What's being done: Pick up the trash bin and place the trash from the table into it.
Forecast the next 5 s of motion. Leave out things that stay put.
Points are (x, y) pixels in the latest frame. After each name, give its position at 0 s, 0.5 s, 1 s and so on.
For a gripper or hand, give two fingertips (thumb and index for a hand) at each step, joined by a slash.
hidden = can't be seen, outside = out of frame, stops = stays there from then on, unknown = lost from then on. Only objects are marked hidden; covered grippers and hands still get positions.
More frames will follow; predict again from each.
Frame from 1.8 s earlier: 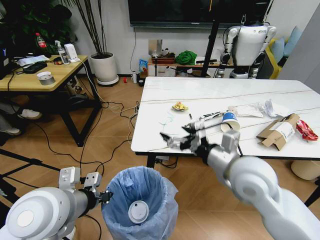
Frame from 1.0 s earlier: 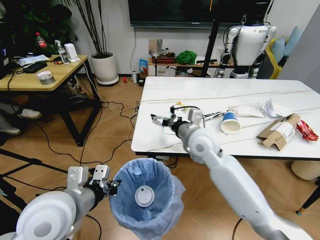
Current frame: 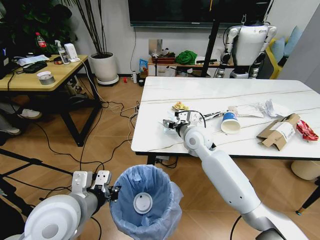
light blue face mask: (170, 124) (166, 122) (162, 119) (150, 144) (141, 171) (141, 183) (141, 190) (143, 189) (146, 189) (148, 193) (148, 190)
robot's right gripper: (177, 122)/(165, 121) (173, 122)/(170, 122) (166, 113)/(166, 113) (153, 139)/(153, 139) (143, 167)/(143, 167) (147, 173)/(138, 179) (154, 174)/(137, 186) (156, 172)/(138, 184) (160, 170)/(142, 183) (164, 174)/(145, 184) (163, 171)/(144, 182)

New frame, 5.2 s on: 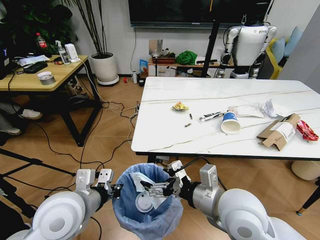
light blue face mask: (148, 190) (150, 190) (154, 189) (157, 188) (157, 185) (156, 189) (154, 192) (149, 198) (152, 196) (155, 194) (154, 195)
robot's right gripper: (162, 171)/(144, 182) (163, 172)/(145, 183) (168, 171)/(150, 181) (164, 174)/(153, 181) (158, 176)/(157, 177) (157, 179)/(157, 179) (159, 182)/(150, 188) (166, 181)/(147, 194) (171, 180)/(153, 193) (175, 179)/(157, 192) (171, 178)/(153, 190)

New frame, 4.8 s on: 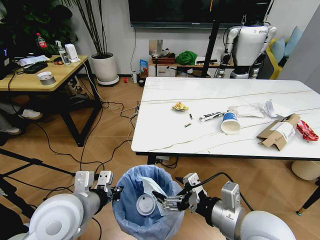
light blue face mask: (155, 195) (152, 194) (151, 193) (158, 193) (158, 190) (146, 206) (146, 211) (147, 211) stops
robot's right gripper: (174, 179)/(156, 192) (167, 174)/(148, 187) (166, 173)/(148, 185) (172, 175)/(154, 188) (178, 176)/(160, 189) (183, 166)/(164, 177) (212, 127)/(193, 129) (215, 124)/(197, 123) (207, 120)/(189, 117) (192, 122)/(179, 120) (192, 125)/(181, 123)

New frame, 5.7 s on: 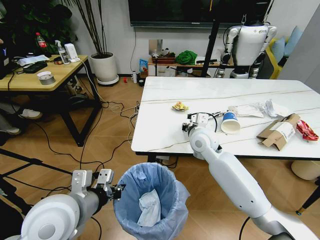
trash bin with blue liner: (150, 202) (150, 200) (150, 199) (148, 197) (145, 196) (146, 196) stops
light blue face mask: (149, 209) (149, 206) (149, 205) (147, 203) (145, 201) (148, 202) (150, 203) stops
small green and gold battery: hidden hidden hidden (169, 122) (145, 147) (146, 181) (148, 214) stops
white plastic cup lid: (149, 203) (149, 201) (148, 200) (146, 198) (144, 197) (145, 197) stops
human hand: outside outside outside outside outside outside outside (1, 32)/(5, 36) (4, 32)/(9, 36) (7, 34)/(13, 38) (7, 35)/(14, 39)
robot's left gripper: (124, 186)/(124, 186) (124, 184)/(124, 184) (124, 184)/(124, 184) (122, 182)/(122, 182) (118, 180)/(118, 180) (119, 179)/(119, 179) (121, 182)/(121, 182) stops
robot's right gripper: (191, 125)/(185, 124) (188, 126)/(186, 125) (187, 121)/(187, 121) (175, 119)/(175, 119) (141, 156)/(141, 156) (142, 169)/(137, 173) (183, 122)/(169, 124) (197, 114)/(181, 113) (192, 116)/(177, 114) (194, 116)/(182, 115) (192, 117)/(187, 116)

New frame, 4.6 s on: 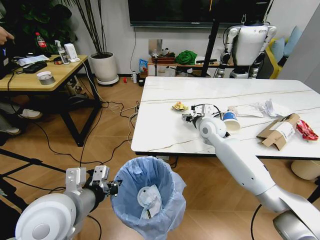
small green and gold battery: (149, 214) (149, 214) (149, 213) (149, 212) (148, 211) (148, 212) (145, 217) (146, 224) stops
small black battery: (190, 116) (190, 116) (190, 115) (174, 108) (138, 133) (131, 170) (141, 215) (142, 220) (144, 220) stops
white plastic cup lid: (146, 196) (146, 196) (146, 196) (147, 196) (146, 194) (146, 195) (145, 199) (146, 203) stops
robot's left gripper: (121, 182)/(121, 182) (121, 181)/(121, 181) (121, 181)/(121, 181) (121, 181)/(121, 181) (121, 180)/(121, 180) (120, 180)/(120, 180) (120, 183)/(120, 183) (121, 188)/(121, 188) stops
robot's right gripper: (194, 116)/(184, 115) (192, 117)/(188, 117) (190, 116)/(190, 116) (175, 109)/(175, 109) (138, 136)/(138, 136) (135, 172)/(135, 172) (146, 166)/(139, 176) (193, 112)/(176, 111) (192, 112)/(177, 106) (198, 108)/(185, 101) (194, 109)/(181, 102)

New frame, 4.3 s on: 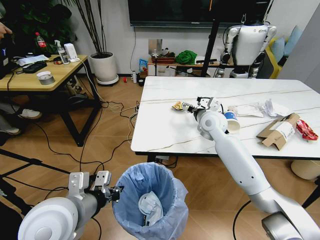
trash bin with blue liner: (150, 201) (150, 201) (150, 200) (150, 200) (149, 198) (150, 196) stops
light blue face mask: (151, 209) (151, 208) (151, 207) (151, 206) (151, 205) (152, 202) (152, 199) (151, 198) (151, 197) (152, 198) (152, 200)
small green and gold battery: (147, 224) (147, 223) (147, 222) (147, 221) (147, 219) (148, 216) (148, 213) (147, 212) (147, 211) (148, 212) (149, 214)
small black battery: (145, 220) (144, 219) (144, 218) (144, 217) (144, 215) (145, 212) (145, 209) (144, 209) (144, 208) (145, 209) (146, 210)
yellow snack wrapper: (180, 106) (180, 106) (180, 106) (180, 106) (179, 109) (177, 106) (161, 109) (138, 137) (134, 166) (141, 179) (149, 188)
white plastic cup lid: (147, 203) (147, 203) (147, 202) (147, 202) (147, 200) (148, 197) (148, 194) (147, 193) (147, 193) (148, 194) (149, 195)
human hand: (6, 29)/(12, 33) (8, 30)/(14, 35) (9, 32)/(16, 37) (11, 33)/(18, 38) (10, 33)/(17, 38) outside outside outside outside outside outside
robot's left gripper: (123, 188)/(123, 188) (122, 187)/(122, 187) (122, 187)/(122, 187) (122, 186)/(122, 186) (122, 184)/(122, 184) (122, 182)/(122, 182) (122, 180)/(122, 180) (122, 180)/(122, 180) (121, 178)/(122, 178) (122, 179)/(122, 179) (123, 180)/(123, 180)
robot's right gripper: (199, 111)/(185, 104) (195, 109)/(181, 102) (193, 110)/(182, 105) (189, 110)/(185, 108) (187, 110)/(187, 110) (184, 103)/(184, 103) (172, 101)/(172, 101) (144, 127)/(144, 127) (141, 157)/(141, 157) (147, 160)/(141, 166) (196, 118)/(178, 124)

